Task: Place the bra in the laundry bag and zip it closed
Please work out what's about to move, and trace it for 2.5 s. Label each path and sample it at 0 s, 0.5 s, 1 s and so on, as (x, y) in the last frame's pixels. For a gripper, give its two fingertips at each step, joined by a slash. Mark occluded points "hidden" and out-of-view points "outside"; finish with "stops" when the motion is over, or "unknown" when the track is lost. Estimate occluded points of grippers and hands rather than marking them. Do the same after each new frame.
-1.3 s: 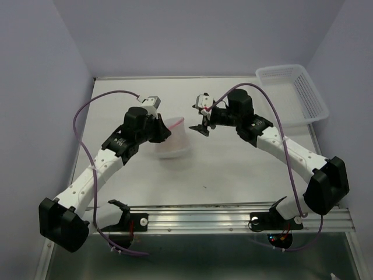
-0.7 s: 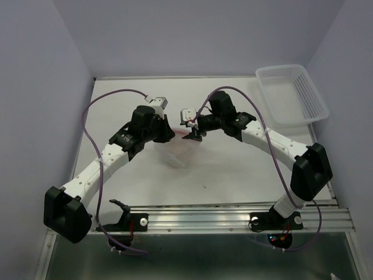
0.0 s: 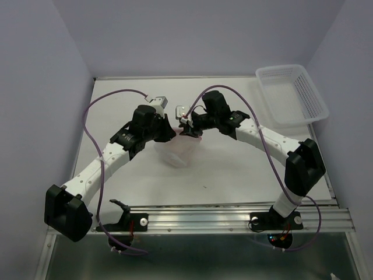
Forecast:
white mesh laundry bag with pink zipper: (177, 146) (178, 145) (174, 142) (162, 133) (154, 127) (153, 129)
robot's left gripper: (175, 133)/(175, 133) (173, 132)/(173, 132) (168, 133)/(168, 133) (142, 144)/(142, 144) (141, 137)/(155, 131) (118, 105)/(135, 94)
robot's right gripper: (178, 134)/(178, 128) (178, 130)/(178, 130) (179, 130)/(179, 129) (198, 113)/(198, 113) (194, 120)/(202, 100) (248, 92)/(266, 99)

